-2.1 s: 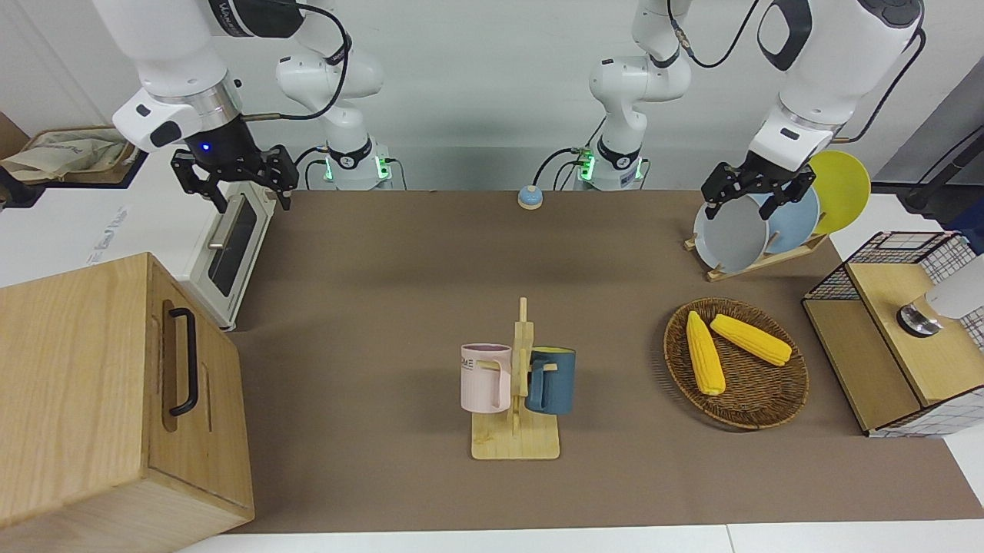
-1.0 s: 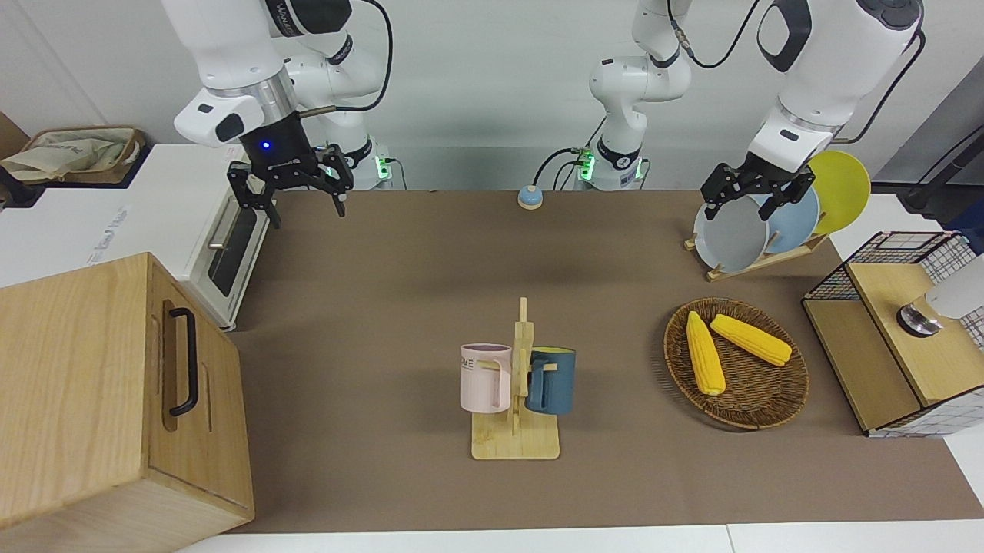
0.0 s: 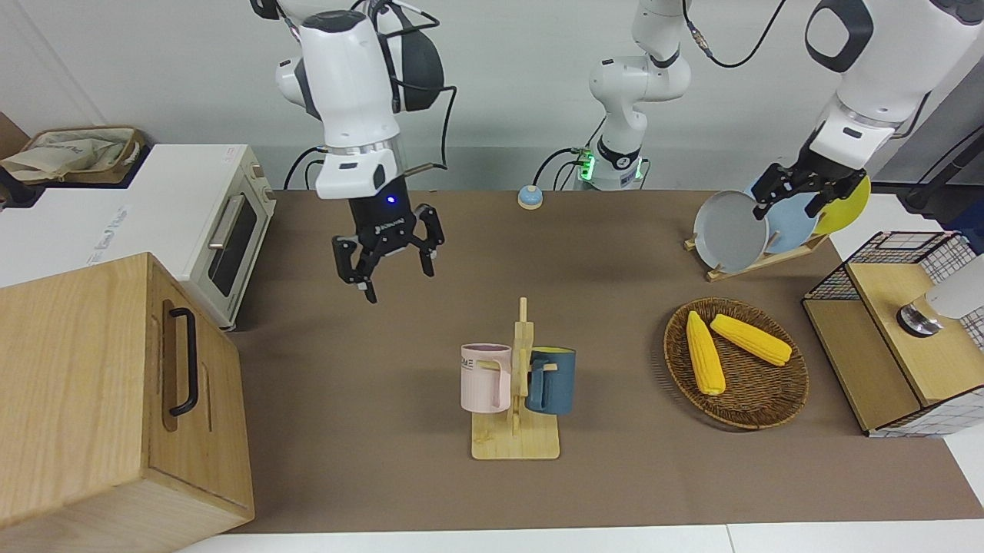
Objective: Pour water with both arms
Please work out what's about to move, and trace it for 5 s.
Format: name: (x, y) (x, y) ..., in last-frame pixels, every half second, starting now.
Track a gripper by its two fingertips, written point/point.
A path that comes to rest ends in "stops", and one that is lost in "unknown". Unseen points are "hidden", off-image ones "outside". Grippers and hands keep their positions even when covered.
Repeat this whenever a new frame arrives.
left gripper: (374, 301)/(430, 276) (423, 321)/(470, 293) (447, 346)/(486, 316) (449, 362)/(483, 334) (453, 374)/(479, 349) (462, 375)/(474, 356) (466, 376)/(474, 359) stops
right gripper: (758, 217)/(812, 215) (822, 216)/(877, 214) (879, 226)/(933, 224) (918, 245)/(962, 240) (944, 266)/(981, 256) (937, 286)/(975, 272) (935, 299)/(968, 284) (933, 303)/(964, 289) (932, 308)/(962, 293) stops

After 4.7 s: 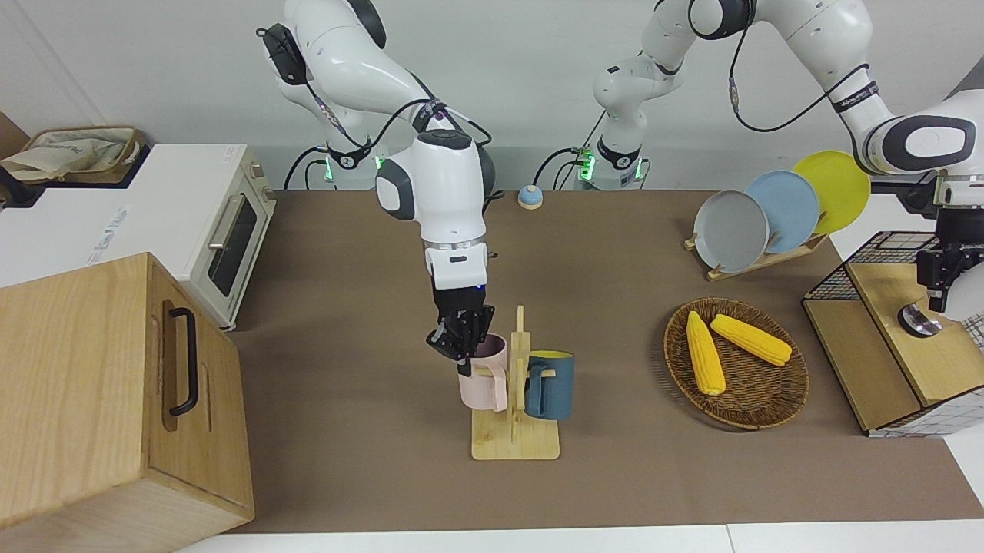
pink mug: (483, 372) (474, 376) (466, 375) (453, 372) (422, 353) (390, 333) (371, 311) (428, 273) (486, 235) (538, 225) (578, 248)
white bottle with silver cap: (952, 300) (952, 300) (957, 296) (961, 285) (957, 267) (953, 249) (945, 233) (907, 226) (869, 218) (819, 218) (772, 217)
left gripper: (464, 375)/(470, 359) (456, 378)/(462, 362) (447, 377)/(454, 362) (434, 374)/(441, 358) (400, 355)/(407, 340) (365, 336)/(373, 323) (343, 314)/(352, 302) (403, 272)/(413, 262) (462, 229)/(473, 221) (517, 219)/(527, 211) (560, 244)/(570, 237)
right gripper: (936, 312)/(962, 295) (938, 312)/(964, 295) (946, 307)/(970, 292) (961, 292)/(981, 280) (957, 276)/(978, 263) (953, 260)/(976, 246) (943, 245)/(967, 231) (890, 242)/(920, 227) (837, 239)/(873, 222) (787, 238)/(822, 222) (743, 234)/(777, 222)

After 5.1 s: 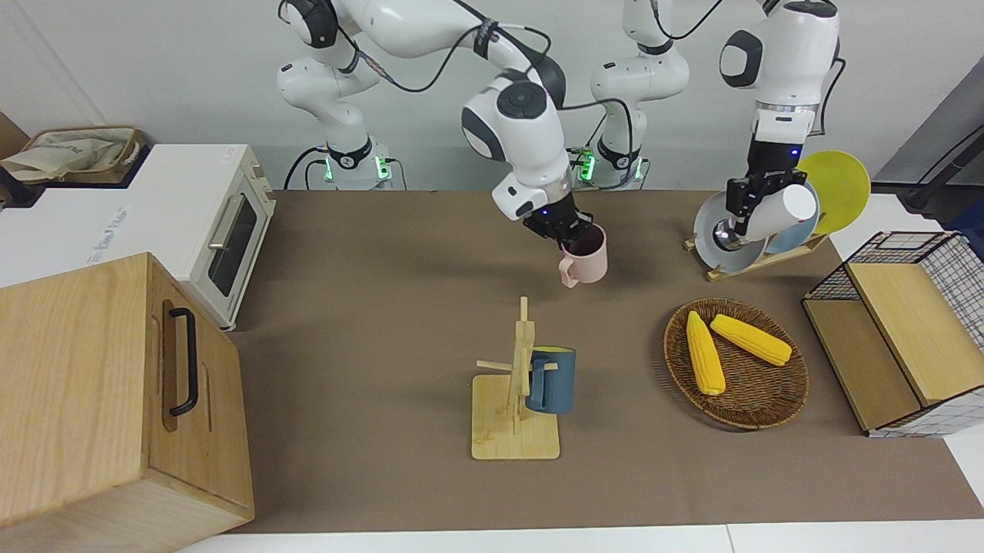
pink mug: (583, 253) (595, 276) (601, 292) (608, 293) stops
white bottle with silver cap: (767, 217) (726, 223) (713, 226) (713, 226) (709, 227) (695, 229) (666, 229) (639, 226) (629, 225) (624, 231) (622, 235)
left gripper: (564, 250)/(575, 243) (580, 273)/(591, 265) (587, 287)/(598, 280) (580, 286)/(608, 281) (564, 282)/(610, 280) (546, 267)/(595, 268) (474, 278)/(526, 270) (374, 292)/(429, 277) (269, 280)/(330, 265) (209, 242)/(275, 230) (201, 221)/(266, 212)
right gripper: (738, 233)/(772, 221) (699, 238)/(736, 225) (686, 241)/(724, 229) (686, 241)/(724, 229) (682, 242)/(720, 230) (667, 244)/(707, 232) (640, 242)/(681, 231) (615, 234)/(658, 227) (605, 232)/(649, 225) (601, 233)/(644, 228) (600, 233)/(642, 229)

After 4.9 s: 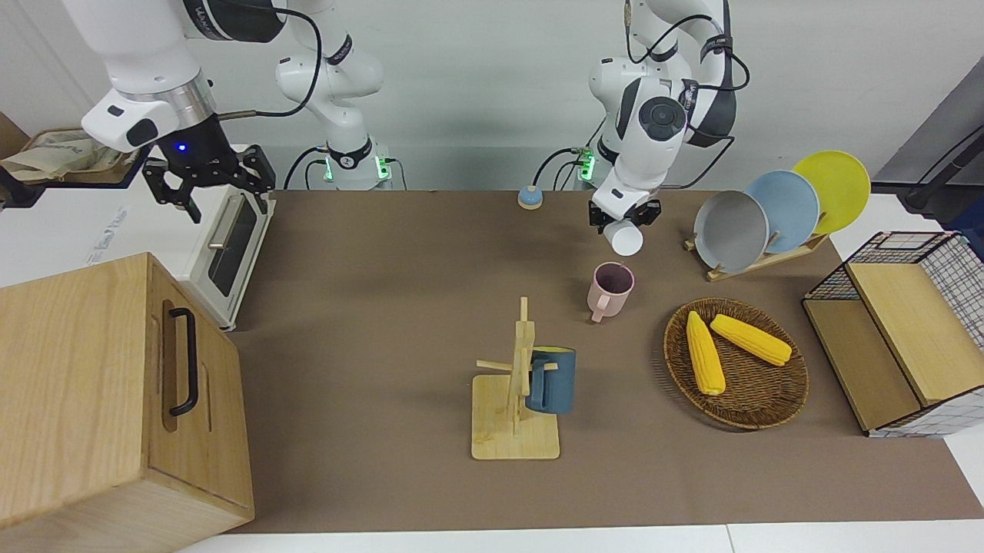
left gripper: (198, 221)/(264, 212) (207, 221)/(272, 213) (229, 221)/(294, 211) stops

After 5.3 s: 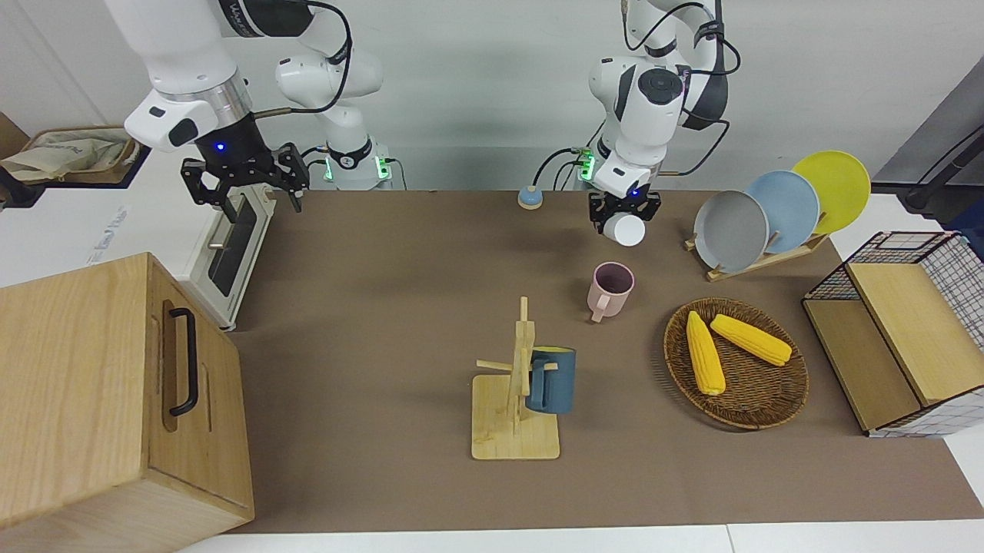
white bottle with silver cap: (623, 227) (630, 226) (669, 232) (766, 231) (863, 231) (936, 236) (953, 254) (956, 274) (957, 290) (963, 299) (960, 301)
right gripper: (600, 232)/(643, 224) (604, 236)/(648, 226) (643, 250)/(681, 235) (736, 253)/(773, 236) (828, 255)/(864, 237) (906, 257)/(940, 239) (938, 265)/(970, 249) (945, 283)/(974, 268) (946, 299)/(975, 282) (954, 307)/(978, 291) (949, 311)/(977, 293)

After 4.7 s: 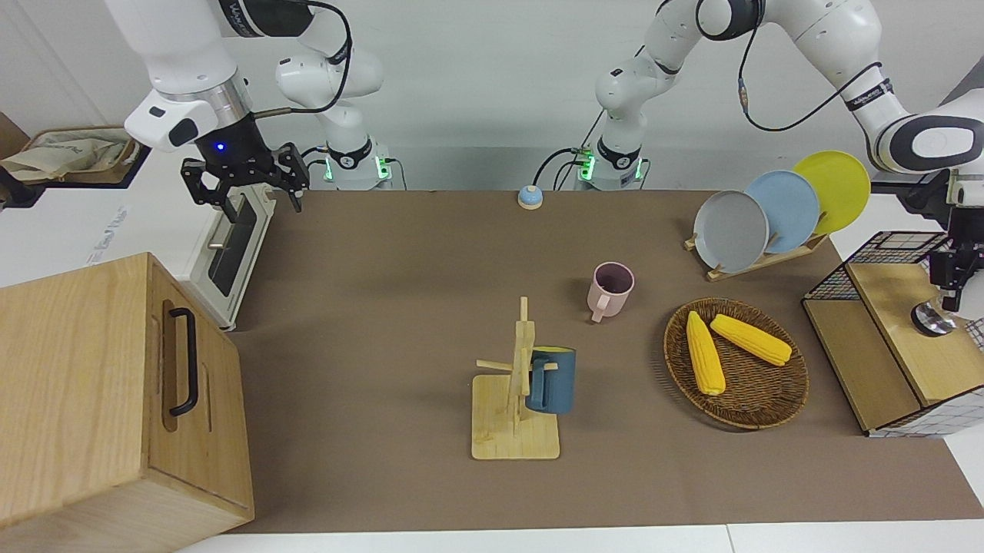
right gripper: (950, 310)/(976, 293) (949, 312)/(978, 293) (937, 302)/(979, 285) (925, 291)/(980, 276) (909, 261)/(967, 255) (876, 223)/(938, 224) (836, 212)/(899, 214) (797, 214)/(856, 214) (758, 217)/(813, 215) (738, 218)/(792, 217) (715, 221)/(769, 220)

